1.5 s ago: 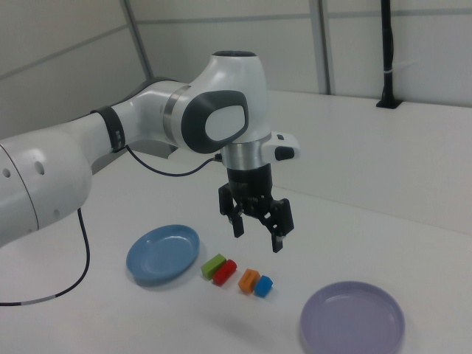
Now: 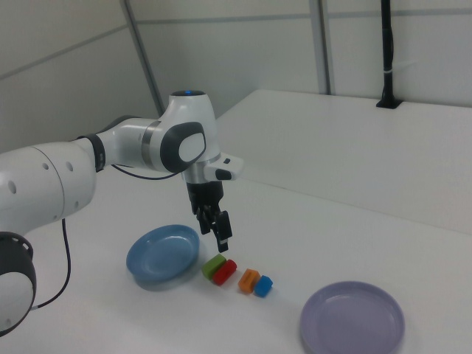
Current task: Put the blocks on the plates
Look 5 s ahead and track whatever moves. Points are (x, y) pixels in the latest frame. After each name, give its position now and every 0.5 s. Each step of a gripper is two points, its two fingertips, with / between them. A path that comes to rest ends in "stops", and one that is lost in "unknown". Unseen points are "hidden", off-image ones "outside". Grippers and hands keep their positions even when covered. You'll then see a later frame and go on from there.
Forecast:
green block: (214, 266) (214, 266) (214, 266) (214, 266) (214, 265) (215, 264) (207, 254) (183, 239) (167, 245) (171, 254) (171, 254)
red cylinder: (224, 272) (224, 272) (224, 272) (224, 272) (225, 273) (227, 274) (227, 273) (222, 270) (215, 267) (211, 264) (216, 267)
gripper: (224, 251)/(208, 234) (216, 259)/(200, 243) (218, 266)/(203, 249) (217, 268)/(205, 256) (216, 268)/(206, 257) (217, 273)/(211, 266) (218, 254)/(211, 249) (182, 244)/(175, 239) (170, 249)/(163, 246) (178, 251)/(161, 242) (217, 244)/(195, 233)

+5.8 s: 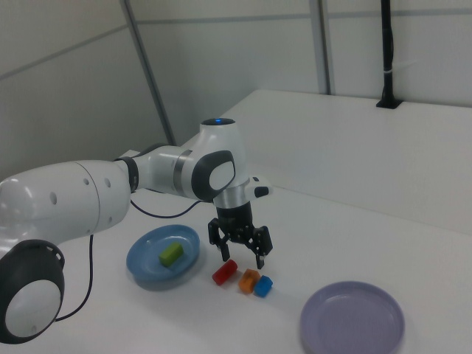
orange block: (249, 281) (251, 282) (252, 282) (255, 283) (256, 284) (248, 279) (225, 267) (201, 254) (185, 248) (182, 254) (179, 257)
blue block: (263, 286) (266, 291) (269, 295) stops
gripper: (260, 267)/(229, 261) (262, 283)/(232, 275) (256, 284)/(243, 281) (260, 283)/(240, 277) (266, 282)/(235, 274) (263, 286)/(242, 280) (259, 285)/(247, 282) (220, 250)/(208, 249) (187, 247)/(176, 248) (190, 246)/(166, 247) (210, 250)/(183, 244)

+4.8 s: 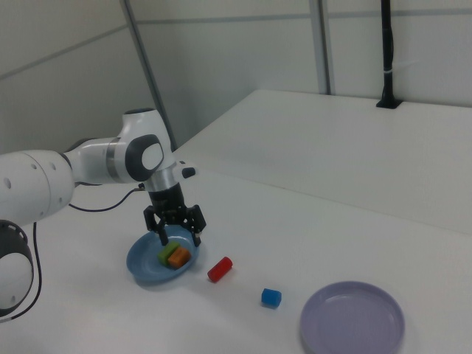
red cylinder: (220, 269) (219, 269) (220, 269) (221, 269) (223, 269) (257, 286) (295, 305) (332, 323) (339, 328) (347, 335) (355, 343)
gripper: (198, 245)/(168, 244) (226, 258)/(202, 247) (226, 268)/(204, 255) (232, 279)/(211, 268) (227, 276)/(219, 272) (261, 256)/(253, 250) (322, 311)/(313, 302) (333, 324)/(318, 309) (325, 311)/(300, 287) (279, 287)/(248, 274) (290, 298)/(255, 291)

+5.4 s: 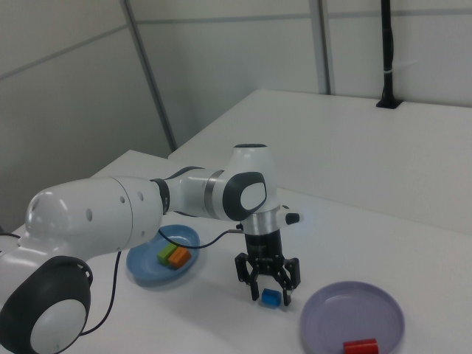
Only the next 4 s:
blue block: (271, 298) (271, 294) (294, 306) (323, 324) (335, 331) stops
gripper: (288, 303)/(257, 298) (280, 305)/(265, 303) (297, 294)/(282, 288) (341, 341)/(325, 331) (353, 335)/(317, 313) (333, 275)/(296, 260) (292, 233)/(256, 225) (291, 236)/(256, 228) unknown

